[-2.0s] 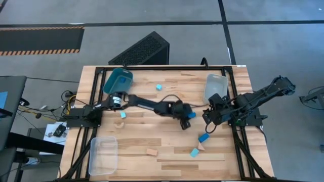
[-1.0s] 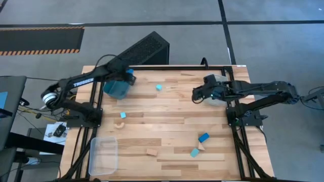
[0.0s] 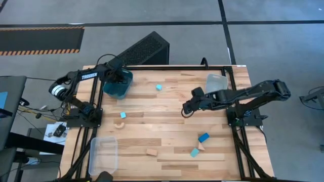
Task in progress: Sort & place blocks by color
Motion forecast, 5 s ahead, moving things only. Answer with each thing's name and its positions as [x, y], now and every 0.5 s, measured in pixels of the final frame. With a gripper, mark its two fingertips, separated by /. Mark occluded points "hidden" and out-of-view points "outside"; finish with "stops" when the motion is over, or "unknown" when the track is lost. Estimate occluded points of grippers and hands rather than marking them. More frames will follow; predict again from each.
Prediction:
blue block: [204, 138] [204, 138] [204, 138] [204, 138] [204, 138] [203, 138] [202, 138] hidden hidden [180, 114] [169, 95]
robot's left gripper: [117, 80]/[120, 81] [117, 77]/[123, 78] [132, 70]/[138, 73] [139, 75]/[143, 79] [147, 76]/[150, 81] [151, 85]/[154, 91] [157, 93]/[159, 100] [157, 97]/[159, 104] [158, 96]/[159, 104] [159, 92]/[161, 101] [157, 83]/[158, 92]
robot's right gripper: [184, 105]/[191, 102] [189, 110]/[196, 107] [193, 124]/[200, 119] [202, 134]/[208, 129] [206, 144]/[210, 136] [204, 143]/[208, 136] [206, 142]/[206, 133] [205, 141]/[202, 133] [200, 135]/[200, 131] [180, 119]/[182, 115] [166, 99]/[168, 96]

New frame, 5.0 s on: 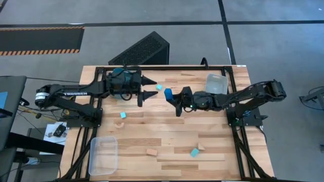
blue block: [169, 95] [167, 91] [167, 91] [167, 92] [166, 89] [151, 83] [132, 75] [125, 78] [121, 84] stops
robot's left gripper: [157, 83]/[158, 92] [162, 82]/[163, 91] [171, 86]/[169, 94] [169, 88]/[168, 91] [168, 85]/[167, 88] [151, 72]/[152, 75] [130, 74]/[132, 75] [123, 77]/[126, 78] [122, 79]/[125, 81] stops
robot's right gripper: [166, 99]/[168, 96] [165, 96]/[166, 92] [165, 97]/[166, 93] [165, 97]/[166, 93] [165, 95]/[166, 91] [168, 89]/[172, 85] [167, 95]/[171, 91] [168, 100]/[172, 96] [168, 94]/[173, 94] [162, 91]/[166, 91] [161, 97]/[165, 97]

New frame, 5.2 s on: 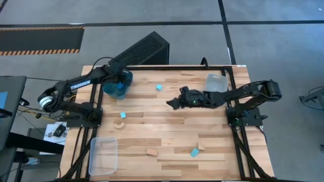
robot's left gripper: [121, 77]/[126, 78] [146, 69]/[148, 72] [147, 99]/[149, 101] [138, 112]/[139, 115] [128, 122]/[130, 125] [124, 130]/[125, 134] [133, 134]/[135, 142] [139, 146]/[138, 157] [136, 148]/[135, 159] [150, 150]/[148, 160] [157, 147]/[155, 156]
robot's right gripper: [166, 102]/[170, 101] [174, 115]/[178, 111] [175, 124]/[178, 117] [163, 135]/[165, 128] [150, 153]/[154, 145] [143, 158]/[146, 149] [139, 155]/[143, 147] [134, 166]/[135, 156] [143, 158]/[145, 149] [164, 155]/[168, 146] [171, 152]/[176, 143]

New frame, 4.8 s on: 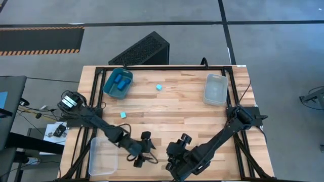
rectangular wooden block: [152, 152] [151, 149] hidden [149, 143] [149, 143] [149, 143] [149, 143] [148, 143] hidden hidden [134, 125]
robot's left gripper: [156, 149]/[154, 159] [157, 144]/[155, 152] [155, 142]/[155, 142] [147, 131]/[147, 131] [143, 126]/[143, 126] [149, 132]/[152, 139] [151, 134]/[154, 143] [147, 131]/[152, 138] [146, 132]/[153, 137] [146, 136]/[151, 140] [141, 130]/[143, 132]
robot's right gripper: [168, 152]/[173, 143] [175, 152]/[181, 144] [179, 138]/[186, 132] [178, 133]/[184, 126] [176, 145]/[182, 138] [195, 156]/[203, 152] [193, 137]/[201, 133] [187, 136]/[193, 133] [179, 133]/[185, 129] [179, 135]/[185, 131] [169, 125]/[174, 121]

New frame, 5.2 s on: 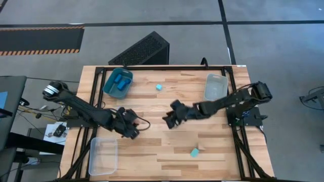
rectangular wooden block: [134, 125] [115, 135] [112, 139] [108, 143] [105, 146] [106, 148] stops
robot's left gripper: [136, 121]/[138, 124] [117, 136]/[118, 140] [105, 140]/[104, 144] [104, 146]/[102, 151] [107, 145]/[106, 150] [110, 138]/[109, 147] [120, 120]/[122, 126] [126, 112]/[128, 117] [120, 118]/[123, 123] [119, 122]/[121, 128] [121, 124]/[122, 127]
robot's right gripper: [162, 118]/[166, 114] [159, 102]/[162, 98] [154, 98]/[157, 95] [157, 115]/[159, 113] [160, 123]/[162, 121] [163, 127]/[165, 125] [163, 126]/[164, 124] [162, 112]/[162, 109] [163, 118]/[163, 115] [168, 126]/[168, 123] [163, 122]/[163, 120]

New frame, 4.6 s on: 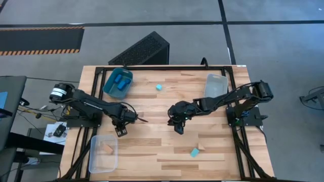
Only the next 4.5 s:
robot's left gripper: [118, 123]/[120, 129] [123, 125]/[124, 127] [130, 122]/[131, 125] [128, 116]/[129, 119] [110, 139]/[109, 143] [107, 148]/[105, 152] [107, 147]/[105, 151] [105, 145]/[103, 153] [108, 138]/[106, 147] [114, 125]/[112, 135]
robot's right gripper: [168, 125]/[168, 122] [160, 120]/[161, 117] [157, 114]/[158, 112] [152, 104]/[152, 102] [149, 104]/[149, 103] [152, 109]/[153, 108] [158, 118]/[158, 118] [146, 130]/[146, 130] [145, 132]/[145, 132] [155, 133]/[156, 132]

